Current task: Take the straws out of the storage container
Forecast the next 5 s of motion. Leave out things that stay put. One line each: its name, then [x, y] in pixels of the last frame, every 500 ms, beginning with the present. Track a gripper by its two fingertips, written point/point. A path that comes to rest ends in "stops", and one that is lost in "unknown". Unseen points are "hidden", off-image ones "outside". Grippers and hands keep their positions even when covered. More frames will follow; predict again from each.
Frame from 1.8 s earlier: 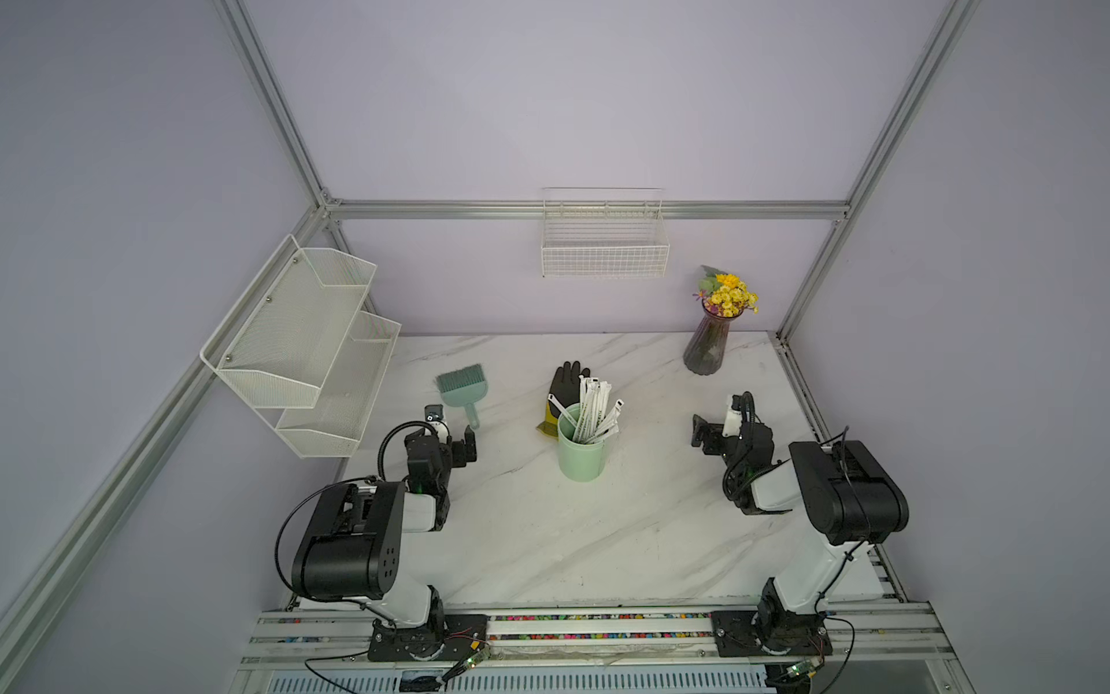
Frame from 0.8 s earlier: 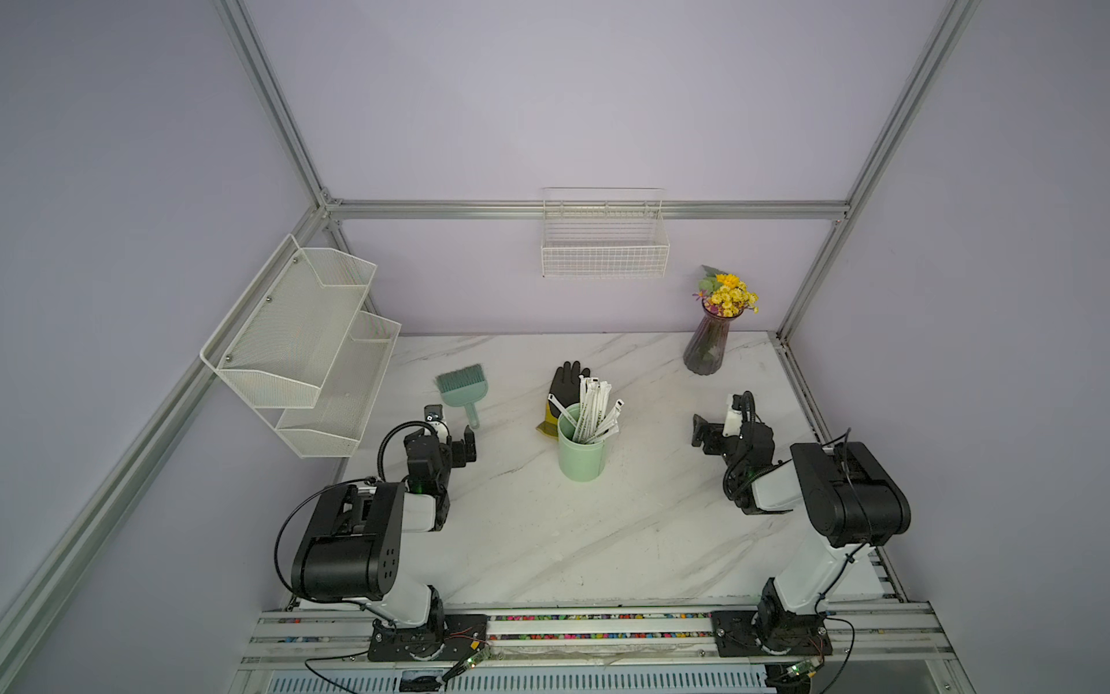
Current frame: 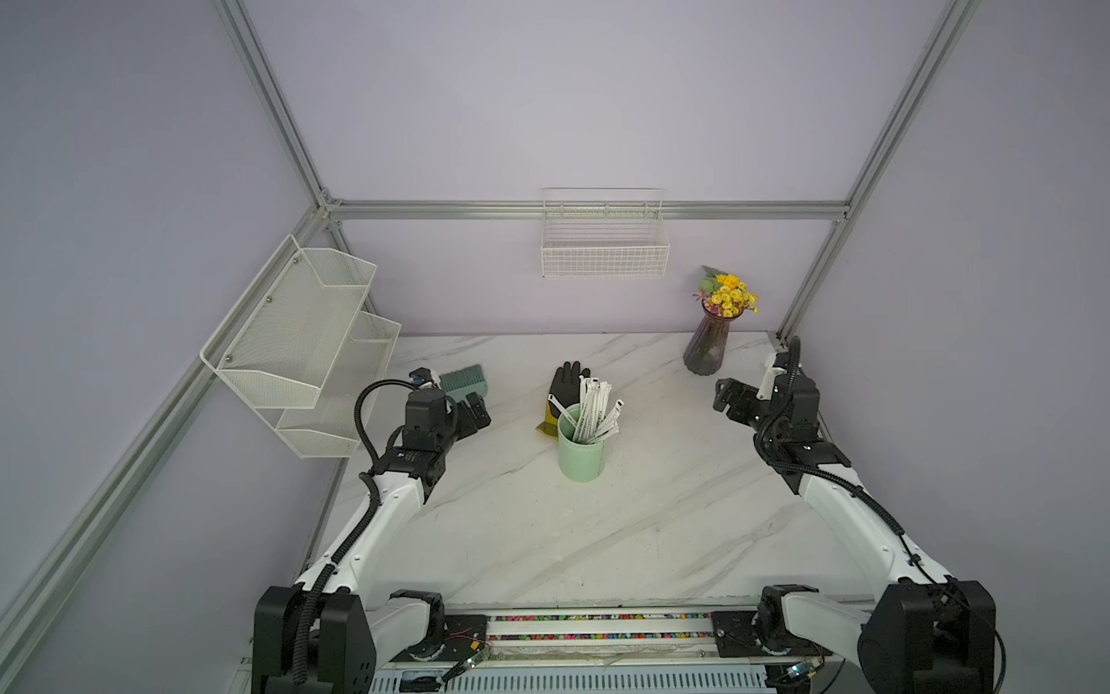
left gripper: [474, 394]/[477, 404] [506, 406]/[508, 420] [507, 410]/[509, 424] [509, 413]/[510, 427] [510, 414]/[512, 427] [516, 412]/[518, 426] [521, 403]/[522, 419] stops
right gripper: [720, 380]/[718, 390] [661, 427]/[664, 437] [633, 430]/[634, 442] [609, 428]/[608, 442] [601, 411]/[600, 424] [593, 393]/[592, 407] [603, 383]/[603, 396] [612, 396]/[612, 409] [609, 407]/[609, 420] [605, 403]/[605, 414] [602, 398]/[602, 409]

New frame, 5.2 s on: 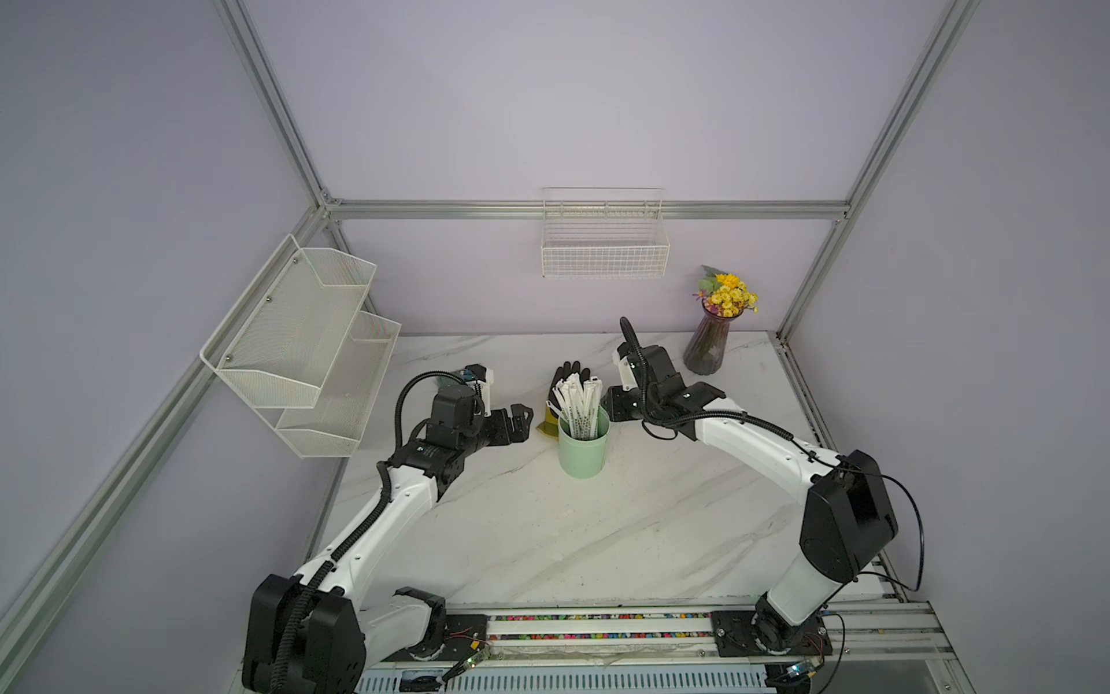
white paper-wrapped straw: [591, 423] [591, 423] [591, 423] [591, 423] [591, 423] [593, 422] [602, 406] [631, 368] [659, 451] [652, 472] [650, 474]
right gripper: [602, 397]/[602, 406] [600, 394]/[600, 402] [600, 396]/[600, 401] [597, 397]/[597, 401] [598, 397]/[598, 401] [602, 394]/[602, 397] [610, 376]/[610, 380] [642, 338]/[640, 342] [659, 411]/[663, 411] [650, 432]/[654, 432] [646, 436]/[650, 436]

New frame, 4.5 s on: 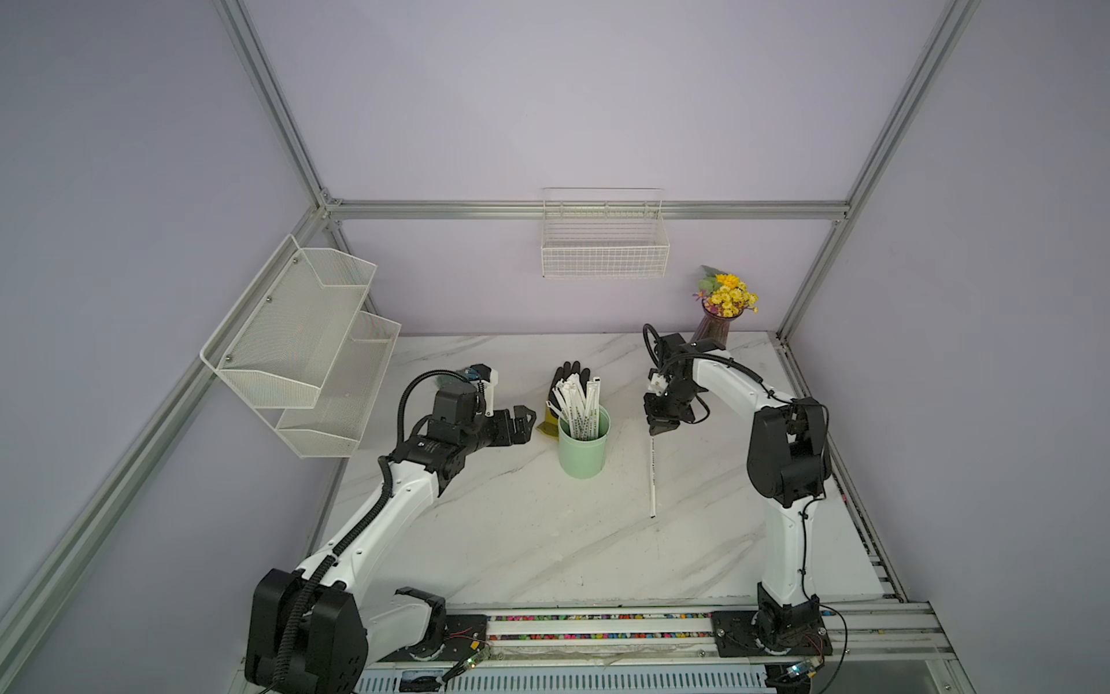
white paper-wrapped straw: [588, 423] [588, 423] [588, 423] [588, 423] [588, 423] [587, 425] [585, 425] [585, 423] [587, 414] [590, 400] [608, 383]
right gripper: [650, 432]/[654, 432] [646, 436]/[650, 436] [642, 441]/[646, 441] [633, 438]/[638, 439] [608, 405]/[611, 411] [591, 405]/[593, 412] [585, 400]/[586, 406] [586, 396]/[586, 400] [589, 385]/[589, 389] [593, 368]/[593, 371] [613, 351]/[613, 355]

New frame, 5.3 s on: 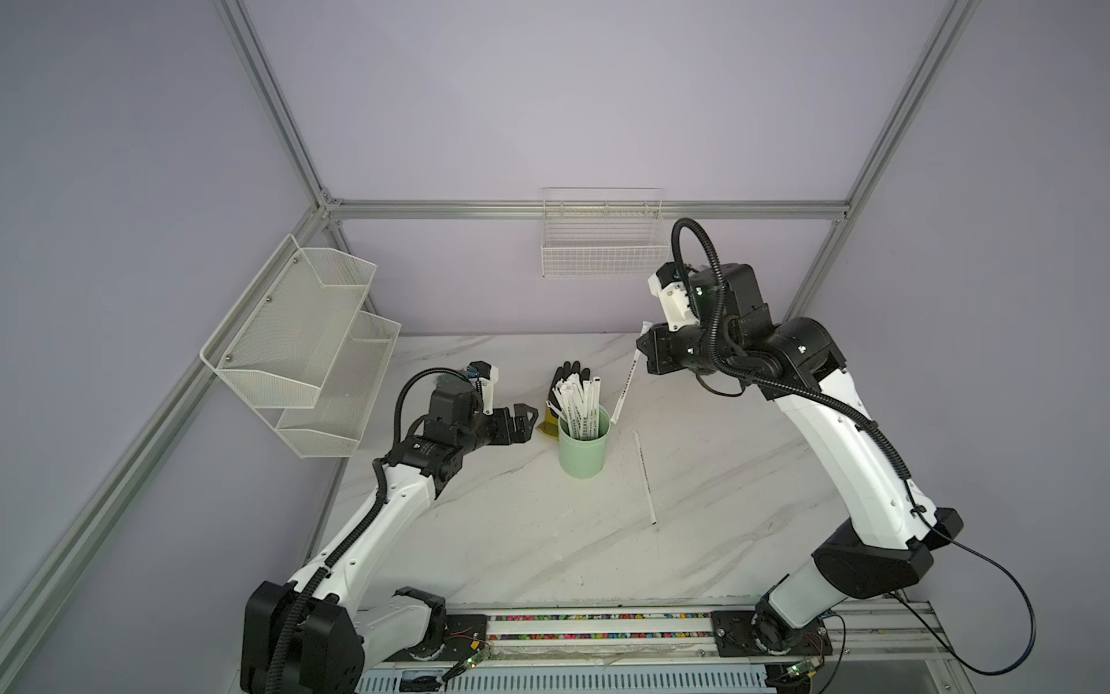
white paper-wrapped straw: [630, 371] [671, 446] [666, 475] stops
right gripper: [638, 342]/[636, 345] [669, 406]/[673, 406] [659, 435]/[663, 435] [657, 441]/[661, 441] [654, 448]/[657, 448] [649, 446]/[657, 446] [652, 406]/[659, 409] [591, 399]/[593, 408] [586, 399]/[588, 408] stops

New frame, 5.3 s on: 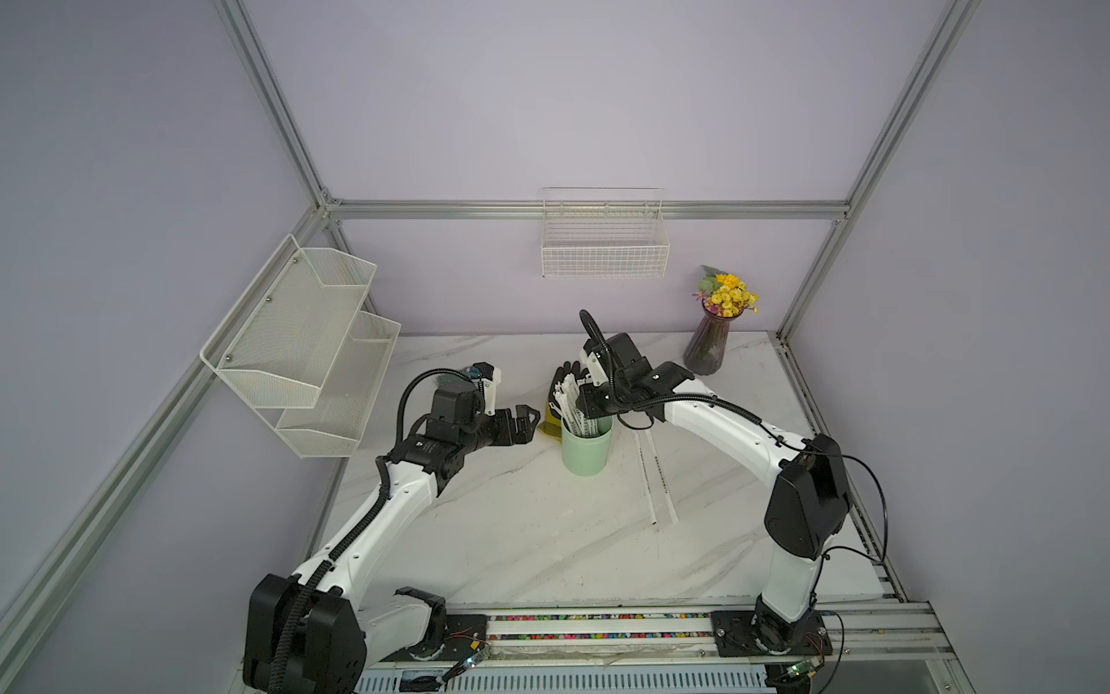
left gripper: [529, 406]/[531, 422] [529, 406]/[531, 422] [529, 406]/[531, 422] [530, 406]/[532, 422] [537, 405]/[538, 418] [545, 401]/[543, 412] [558, 399]/[555, 409] stops
right gripper: [576, 401]/[578, 408] [577, 401]/[579, 406] [583, 392]/[583, 398] [585, 390]/[586, 397] [584, 392]/[586, 399] [583, 392]/[585, 401] [583, 392]/[585, 401] [586, 389]/[587, 399] [590, 390]/[592, 398] [593, 394]/[594, 399] [597, 386]/[597, 389]

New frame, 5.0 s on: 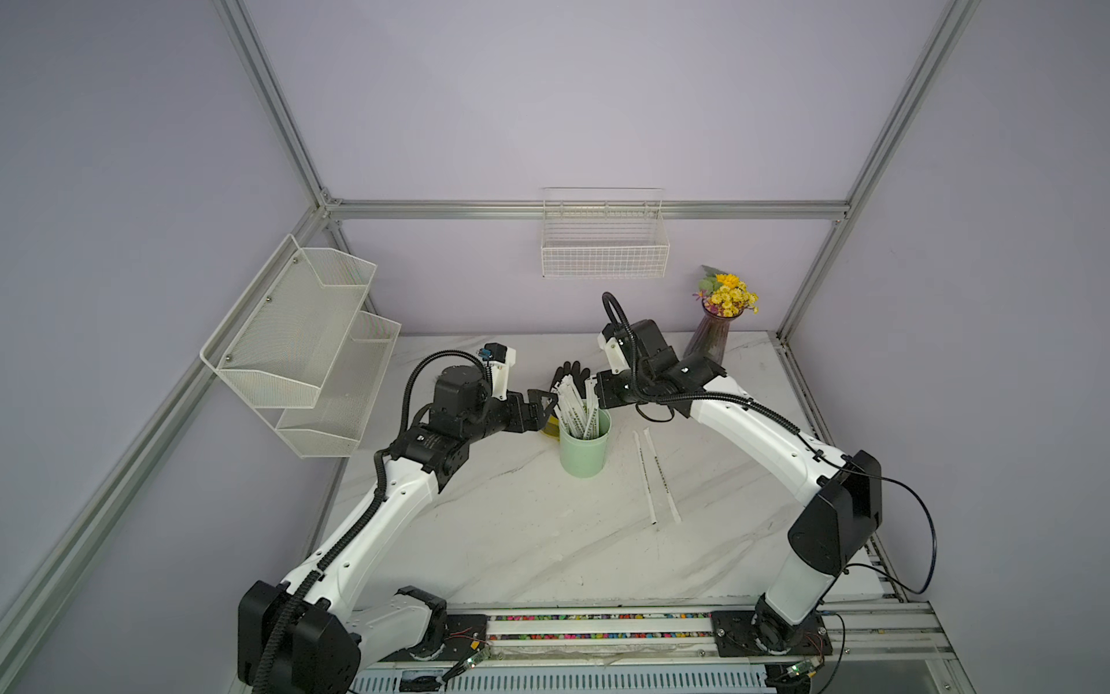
white paper-wrapped straw: [588, 420] [593, 402] [608, 383] [637, 383] [675, 423] [685, 445] [685, 461] [683, 470] stops
right gripper: [597, 387]/[597, 390] [601, 369]/[601, 372] [616, 355]/[615, 358] [645, 354]/[644, 357] [675, 391]/[678, 392] [681, 411]/[685, 411] [678, 425]/[681, 425] [674, 436]/[677, 436] stops

